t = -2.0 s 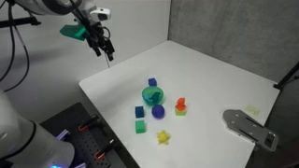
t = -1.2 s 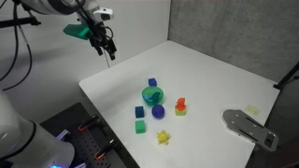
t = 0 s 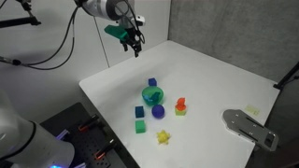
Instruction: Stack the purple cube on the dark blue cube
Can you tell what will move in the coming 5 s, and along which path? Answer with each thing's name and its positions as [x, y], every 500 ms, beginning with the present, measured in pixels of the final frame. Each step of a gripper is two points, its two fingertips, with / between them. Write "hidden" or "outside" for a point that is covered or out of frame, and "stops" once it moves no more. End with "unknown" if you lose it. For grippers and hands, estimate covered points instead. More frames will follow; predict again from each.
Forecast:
purple cube: [152, 83] [152, 83] [152, 83] [152, 83] [152, 83] [152, 83] [152, 83] [153, 80] [152, 73] [149, 70] [144, 77]
gripper: [136, 57]/[127, 52] [142, 65]/[134, 59] [145, 74]/[138, 68] [150, 78]/[144, 72] [155, 81]/[149, 75] [155, 83]/[150, 78] [155, 84]/[150, 78] [154, 82]/[151, 79] [154, 72]/[151, 70] [151, 70]/[147, 67] [147, 77]/[143, 74]

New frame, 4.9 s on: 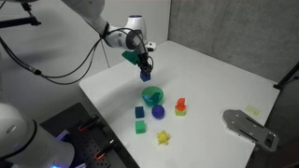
purple cube: [145, 76] [137, 86] [137, 93] [138, 99] [140, 103] [139, 105] stops
gripper: [147, 76]/[144, 73] [139, 87]/[134, 84] [136, 95]/[131, 93] [141, 100]/[136, 97] [143, 104]/[138, 100] [142, 106]/[137, 102] [142, 108]/[136, 102] [146, 101]/[137, 94] [146, 86]/[137, 79] [154, 69]/[145, 62] [156, 56]/[146, 50]

